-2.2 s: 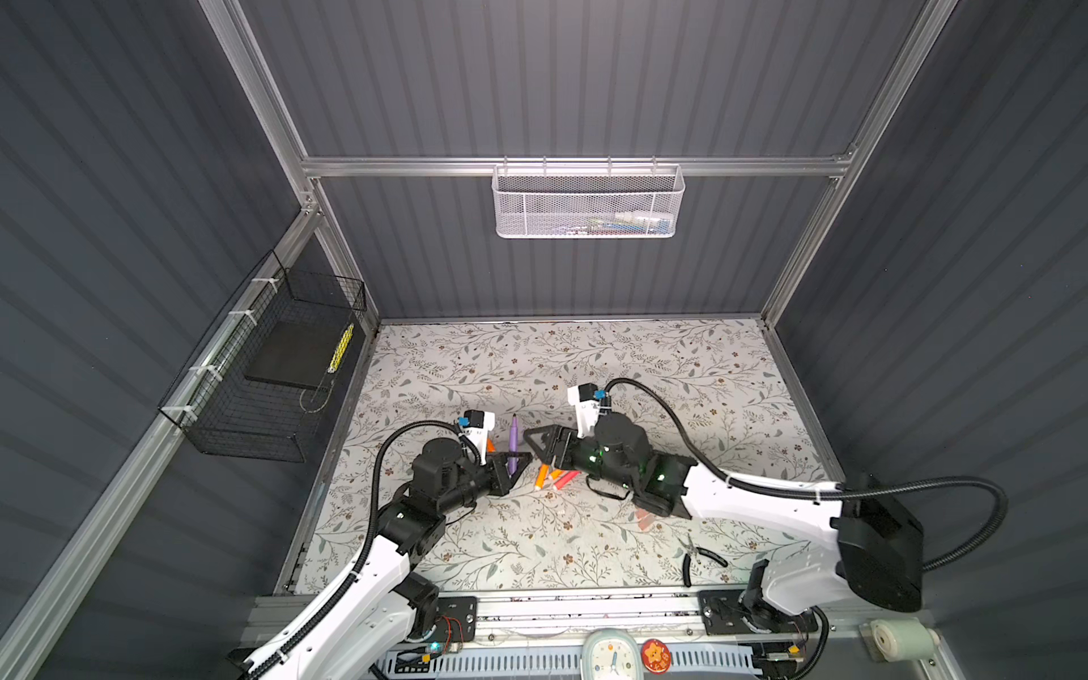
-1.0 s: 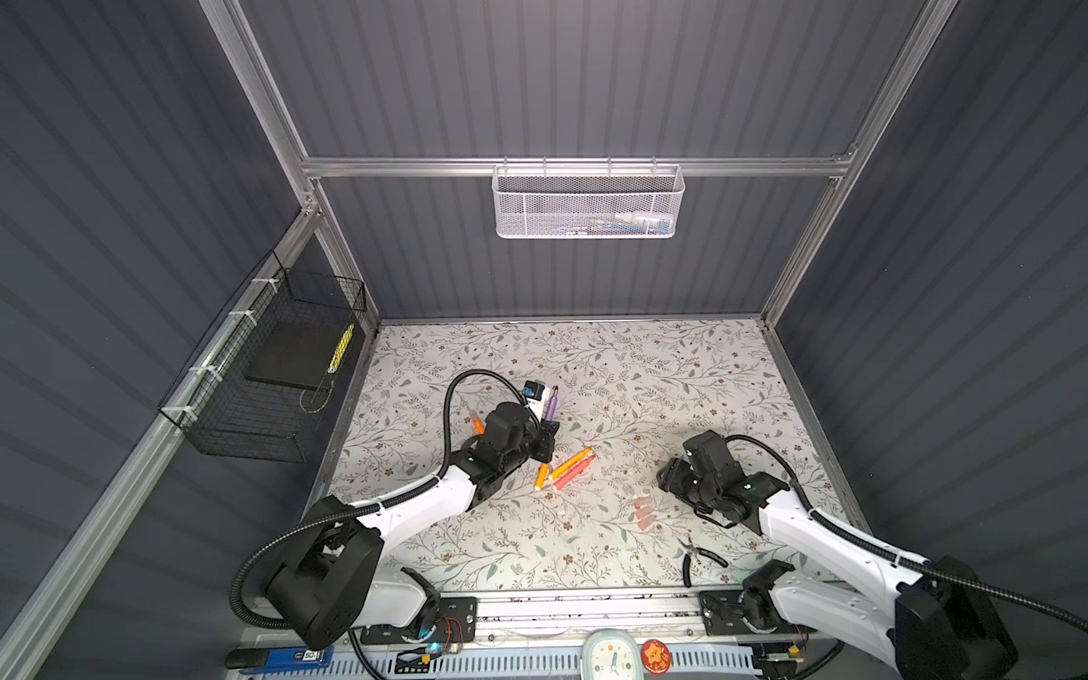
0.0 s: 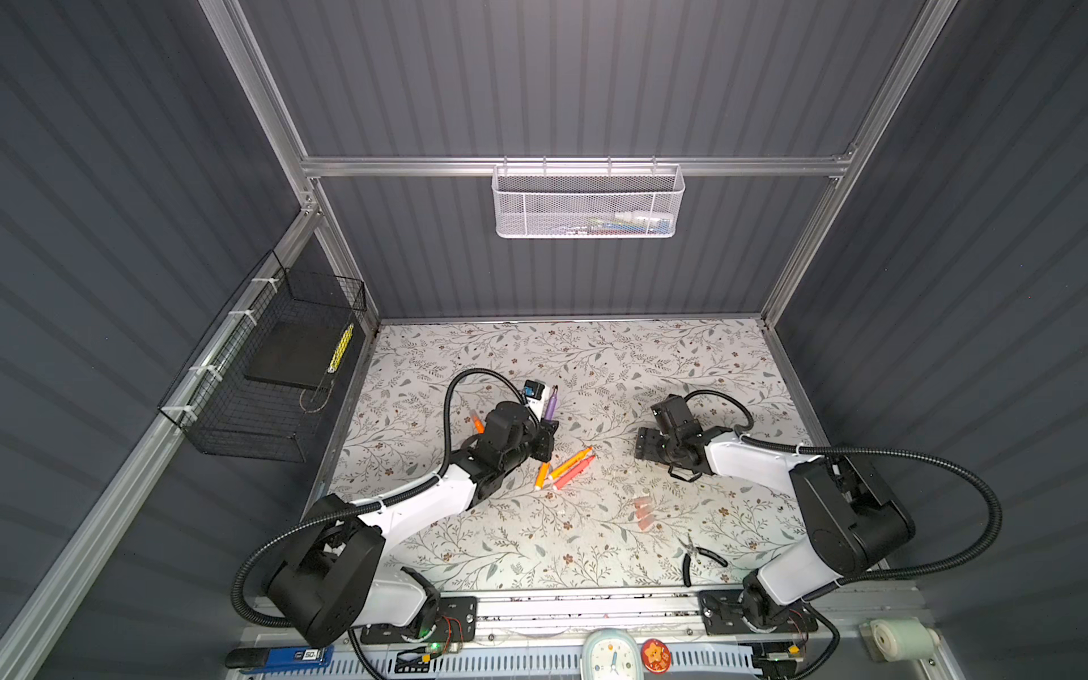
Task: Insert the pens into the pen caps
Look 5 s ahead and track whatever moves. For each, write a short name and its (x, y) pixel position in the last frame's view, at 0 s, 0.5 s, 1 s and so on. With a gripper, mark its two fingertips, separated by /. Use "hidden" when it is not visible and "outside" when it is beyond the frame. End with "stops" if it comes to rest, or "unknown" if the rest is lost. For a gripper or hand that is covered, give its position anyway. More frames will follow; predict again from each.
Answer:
robot's left gripper: (552, 422)/(557, 424) (552, 422)/(557, 424) (551, 422)/(557, 424) (551, 422)/(557, 424) (551, 422)/(557, 424) (551, 422)/(557, 424) (551, 423)/(557, 425) (551, 423)/(557, 425) (553, 424)/(559, 426) (565, 426)/(570, 428) (585, 440)/(590, 444)
robot's right gripper: (636, 445)/(669, 452) (636, 453)/(666, 460) (636, 467)/(664, 471) (640, 477)/(667, 480) (649, 483)/(667, 486) (653, 477)/(664, 479) (654, 485)/(664, 486) (653, 481)/(666, 483) (653, 476)/(660, 477) (660, 442)/(666, 443) (643, 404)/(647, 405)

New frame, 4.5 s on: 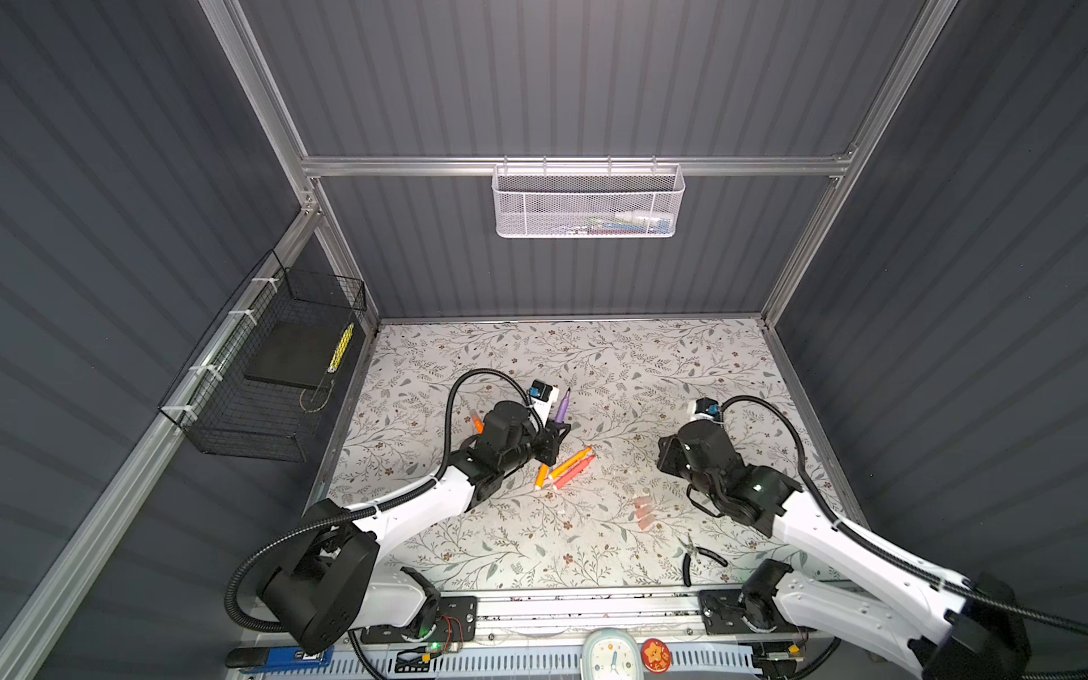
purple pen: (559, 416) (567, 422) (574, 427) (581, 432) (581, 432) (580, 432) (580, 432) (581, 435) stops
translucent pen cap: hidden hidden hidden (593, 393) (595, 394) (593, 398) (593, 399) (592, 407) (591, 415) stops
robot's left gripper: (565, 426)/(570, 428) (585, 440)/(590, 444) (586, 444)/(591, 448) (587, 444)/(591, 448) (586, 443)/(590, 447) (585, 442)/(589, 446) (585, 442)/(589, 446) (585, 443)/(589, 446) (586, 447)/(590, 450) (588, 455)/(591, 458) (581, 436)/(584, 440)
robot's right gripper: (660, 442)/(666, 444) (643, 404)/(647, 405) (620, 380)/(624, 382) (592, 384)/(597, 386) (594, 385)/(598, 387) (594, 388)/(598, 389) (595, 387)/(599, 389) (593, 393)/(597, 395) (590, 407)/(593, 408) (593, 415)/(596, 416) (598, 430)/(610, 430)

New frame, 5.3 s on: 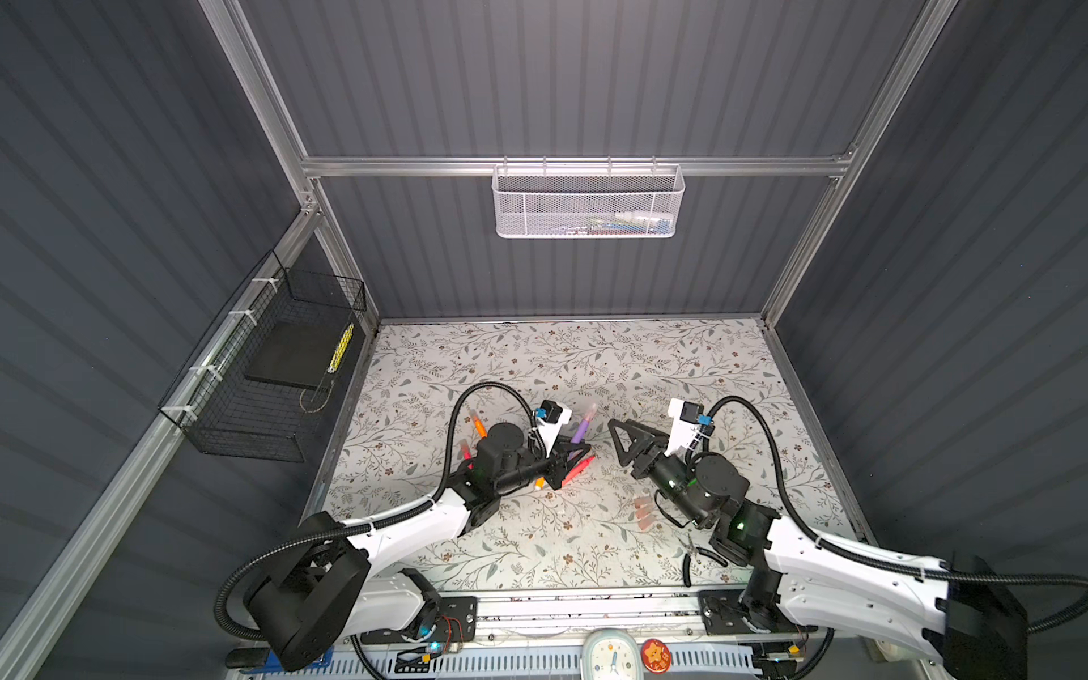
purple pen: (578, 437) (581, 440) (592, 439) (597, 443) (600, 444) (591, 439) (586, 428) (583, 423) (579, 421) (573, 420) hidden
translucent pen cap: (592, 411) (597, 415) (607, 418) (612, 423) (614, 424) (603, 416) (598, 405) (596, 400) (592, 398) (585, 396) hidden
robot's left gripper: (584, 442)/(588, 446) (586, 445)/(590, 449) (596, 448)/(600, 452) (603, 454)/(607, 458) (604, 454)/(609, 458) (592, 448)/(597, 452) (589, 432)/(594, 436) (591, 427)/(595, 430) (586, 420)/(590, 424) (576, 419)/(581, 423) (520, 407)/(526, 407)
robot's right gripper: (610, 421)/(625, 421) (648, 391)/(668, 400) (615, 408)/(631, 416) (601, 410)/(615, 416) (607, 415)/(611, 416) (594, 413)/(599, 414) (590, 397)/(595, 398) (590, 391)/(594, 391) (584, 387)/(588, 387) (579, 390)/(584, 391) (576, 450)/(598, 447)

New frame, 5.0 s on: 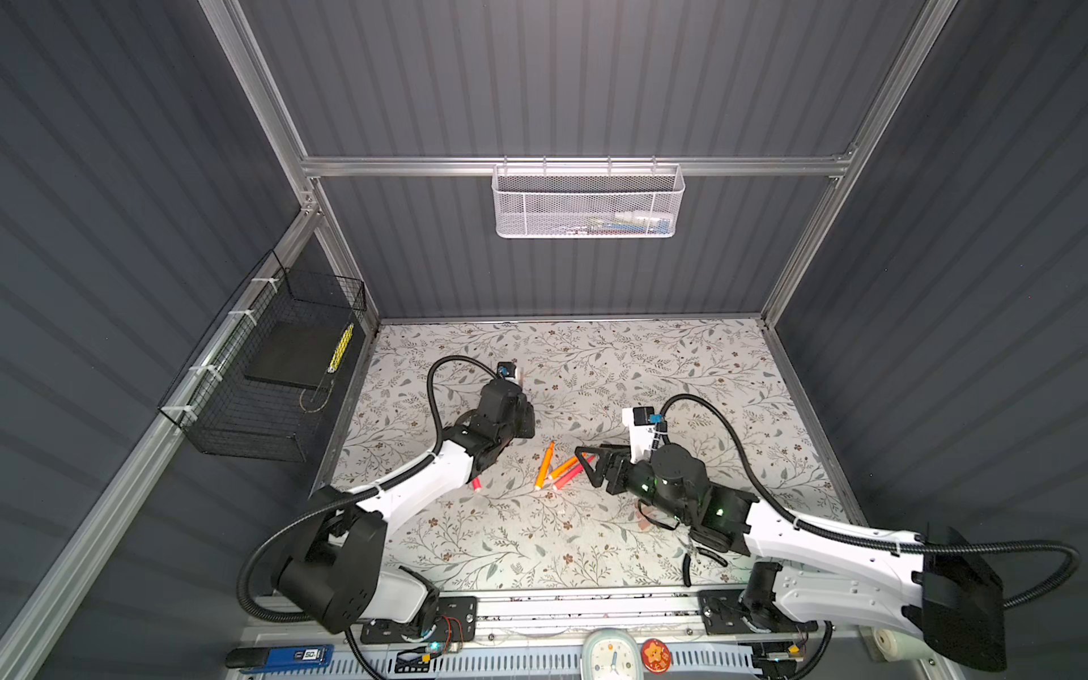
orange pen: (544, 466) (544, 466) (544, 466) (544, 466) (544, 466) (544, 466) (544, 466) (544, 466) hidden hidden (575, 426)
robot's left gripper: (520, 407)/(526, 407) (498, 440)/(504, 439) (496, 434)/(506, 433) (492, 433)/(511, 432) (509, 435)/(530, 433) (525, 465)/(546, 465) (531, 464)/(549, 465) (529, 469)/(547, 471) (534, 471)/(540, 471) (548, 434)/(554, 435) (571, 435)/(576, 437)
robot's right gripper: (576, 450)/(598, 447) (588, 445)/(617, 447) (585, 448)/(615, 450) (584, 449)/(613, 450) (583, 449)/(613, 451) (584, 449)/(613, 450) (584, 449)/(613, 451) (583, 450)/(612, 451) (583, 450)/(612, 452) (596, 438)/(627, 445) (610, 432)/(632, 441)

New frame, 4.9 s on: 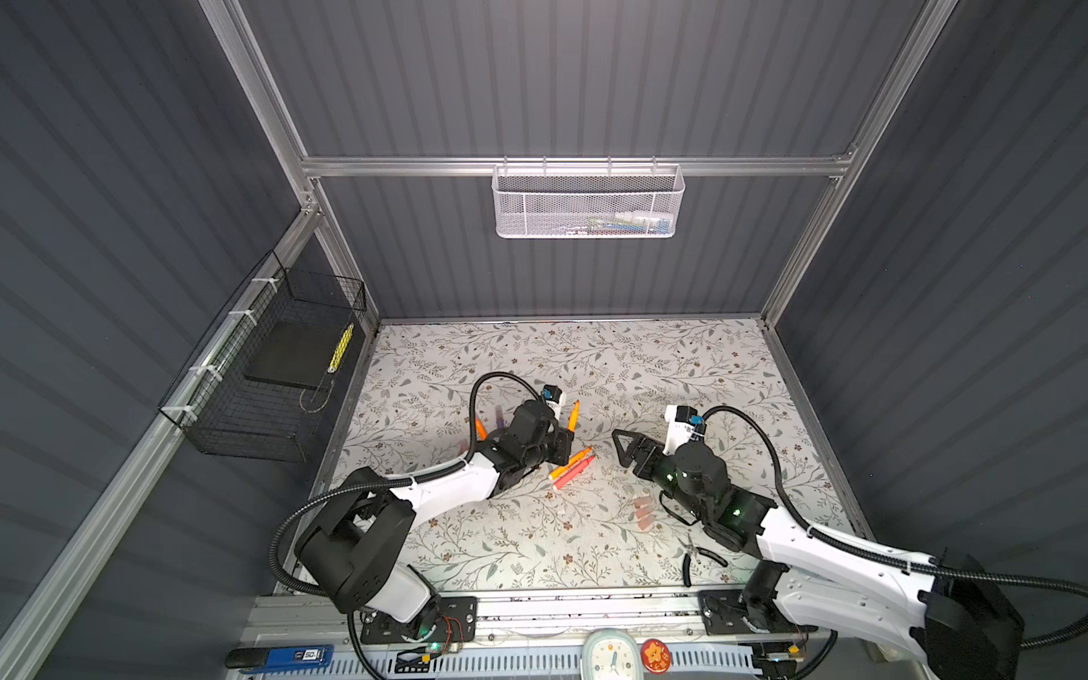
orange pen: (571, 425) (586, 428) (598, 434) (605, 441) (613, 449) (615, 452) (612, 448) (593, 433) (549, 416) stops
robot's left gripper: (568, 434)/(573, 435) (582, 434)/(587, 437) (596, 443)/(600, 446) (611, 457)/(614, 461) (615, 458)/(618, 462) (613, 457)/(622, 467) (614, 458)/(618, 462) (585, 436)/(590, 438) (533, 416)/(540, 417) stops
robot's right gripper: (614, 432)/(637, 441) (598, 435)/(618, 442) (596, 438)/(614, 443) (607, 433)/(624, 438) (617, 437)/(621, 438) (608, 442)/(613, 444) (606, 441)/(610, 442) (602, 439)/(621, 446) (609, 477)/(630, 480) (633, 511)/(651, 512) (642, 519)/(658, 522)

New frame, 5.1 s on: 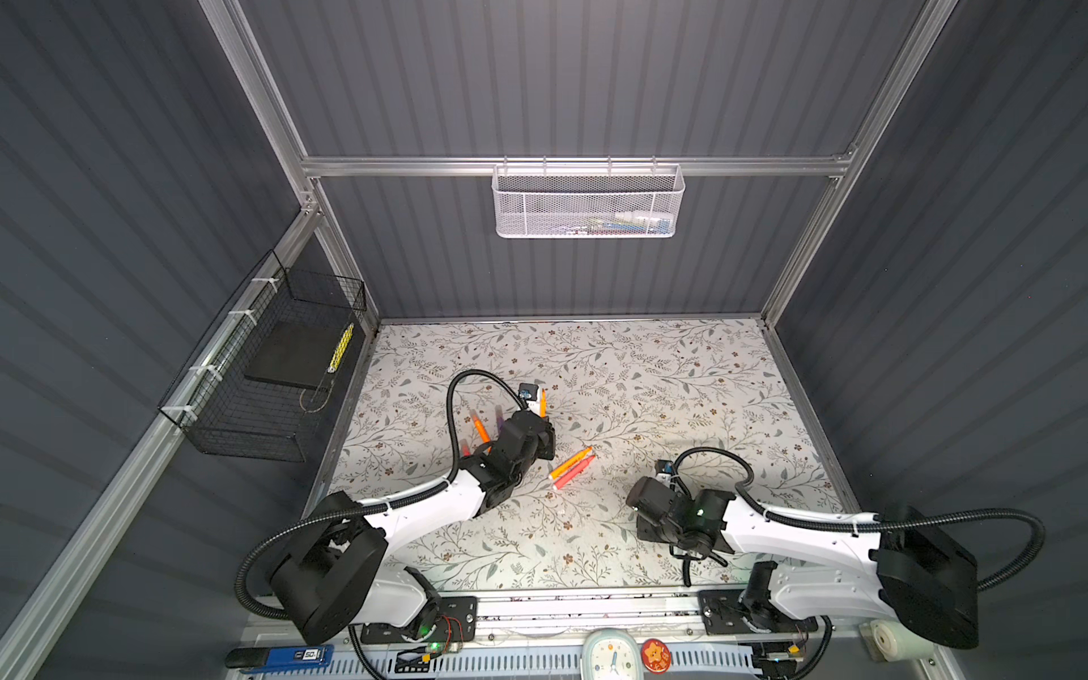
orange pen: (544, 413) (544, 413) (545, 413) (546, 413) (547, 414) (548, 414) (554, 416) (580, 426) (590, 432) stops
translucent pink pen cap: hidden hidden hidden hidden hidden hidden hidden (646, 433) (619, 404) (602, 396) (602, 394)
robot's left gripper: (541, 419)/(547, 420) (542, 419)/(548, 420) (543, 420)/(549, 421) (544, 420)/(550, 421) (544, 421)/(551, 422) (545, 421)/(551, 422) (554, 422)/(560, 423) (585, 431)/(590, 434) (596, 438)/(600, 442) stops
robot's right gripper: (640, 520)/(657, 522) (646, 521)/(661, 522) (647, 518)/(658, 519) (644, 519)/(657, 520) (644, 521)/(657, 522) (646, 522)/(654, 523) (651, 499)/(658, 500) (654, 436)/(658, 439) (620, 393)/(625, 395) (603, 388)/(607, 389) (603, 386)/(607, 387)

